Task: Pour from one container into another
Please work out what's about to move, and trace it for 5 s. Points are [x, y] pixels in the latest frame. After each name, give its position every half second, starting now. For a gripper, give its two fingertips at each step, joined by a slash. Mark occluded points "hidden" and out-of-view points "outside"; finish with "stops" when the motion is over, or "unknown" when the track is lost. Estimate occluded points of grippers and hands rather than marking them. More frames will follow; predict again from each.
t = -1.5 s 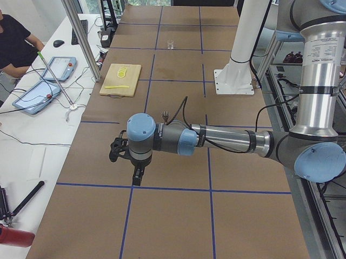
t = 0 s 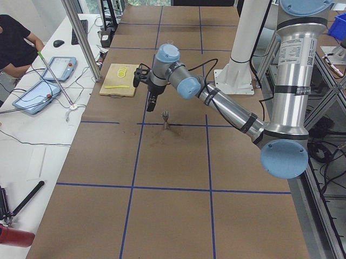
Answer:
robot's left gripper: [149, 111]/[152, 97] [169, 108]/[169, 95] [180, 114]/[178, 102] [180, 119]/[178, 107] [174, 121]/[172, 110] [168, 122]/[167, 111] [166, 126]/[165, 116] [165, 127]/[164, 119] [165, 125]/[164, 118] stops
robot's right gripper: [169, 1]/outside [168, 2]/outside [163, 3]/[165, 0] [168, 15]/[170, 10] [174, 26]/[176, 22] [177, 31]/[179, 27] [179, 31]/[180, 27] stops

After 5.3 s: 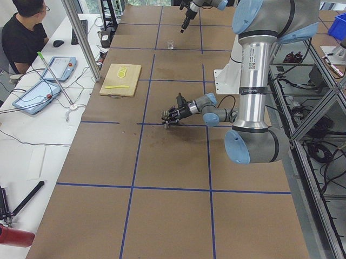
metal jigger: [165, 120] [164, 110] [163, 99] [163, 91] [163, 88] [163, 86] [163, 85] stops
robot's left gripper: [162, 124]/[162, 119] [162, 117]/[161, 115] [160, 104]/[160, 101] [160, 95]/[160, 92] [160, 91]/[161, 88] [160, 90]/[161, 87] [160, 88]/[161, 85] stops
robot's right gripper: [180, 34]/[181, 29] [181, 36]/[181, 31] [181, 40]/[181, 35] [179, 41]/[178, 36] [177, 45]/[176, 40] [174, 45]/[172, 39] [168, 46]/[167, 40] [167, 47]/[167, 41] [167, 49]/[166, 42] stops

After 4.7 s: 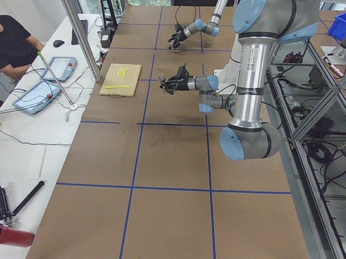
metal jigger: [163, 83] [163, 83] [163, 83] [163, 82] [163, 82] [165, 77] [167, 70] [168, 67] [167, 65] stops
small clear glass: [170, 45] [170, 45] [170, 45] [170, 45] [170, 45] [169, 43] [167, 40] [165, 39] [165, 41] [166, 42] [166, 44]
robot's left gripper: [160, 87]/[161, 84] [160, 87]/[161, 84] [160, 87]/[161, 84] [160, 87]/[161, 84] [160, 86]/[161, 84] [160, 85]/[161, 83] [164, 76]/[166, 74] [167, 69]/[169, 68] [165, 71]/[167, 69] [166, 69]/[168, 67] [165, 66]/[167, 64]
robot's right gripper: [168, 49]/[167, 43] [169, 50]/[168, 44] [169, 50]/[168, 44] [168, 50]/[168, 45] [168, 49]/[168, 46] [168, 46]/[167, 43] [165, 43]/[163, 40] [162, 43]/[160, 40] [162, 44]/[160, 40] [164, 47]/[161, 42] [165, 48]/[162, 43]

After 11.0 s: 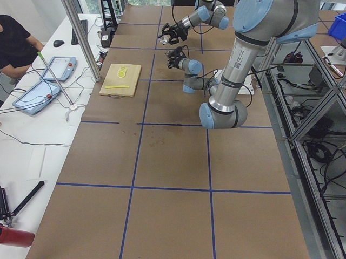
metal jigger: [168, 58] [168, 58] [168, 58] [168, 58] [167, 57] [162, 63] [154, 74] [150, 90] [148, 109] [150, 115] [153, 120]
small clear glass: [164, 39] [166, 39] [167, 38] [168, 35] [168, 31] [167, 30] [166, 31] [167, 32] stops
robot's left gripper: [168, 61]/[171, 60] [168, 61]/[171, 60] [168, 61]/[171, 60] [169, 61]/[171, 59] [168, 60]/[170, 59] [165, 61]/[167, 60] [154, 75]/[155, 73] [144, 94]/[145, 92] [145, 113]/[146, 111] [145, 122]/[145, 119] [147, 127]/[148, 124]
robot's right gripper: [161, 44]/[157, 38] [162, 44]/[157, 38] [164, 44]/[159, 38] [165, 41]/[161, 34] [164, 36]/[162, 30] [161, 31]/[160, 27] [161, 34]/[161, 30] [163, 36]/[164, 33] [164, 35]/[165, 32] stops

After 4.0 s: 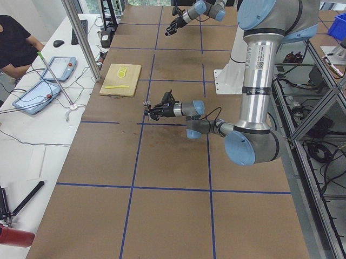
metal jigger: [148, 110] [150, 115] [153, 120] [156, 123] [161, 123] [165, 121] [167, 121] stops
robot's left gripper: [145, 114]/[146, 112] [145, 122]/[145, 120] [148, 127]/[148, 124] [153, 127]/[153, 124] [158, 125]/[158, 123] [162, 124]/[162, 122] [163, 123]/[164, 121] stops

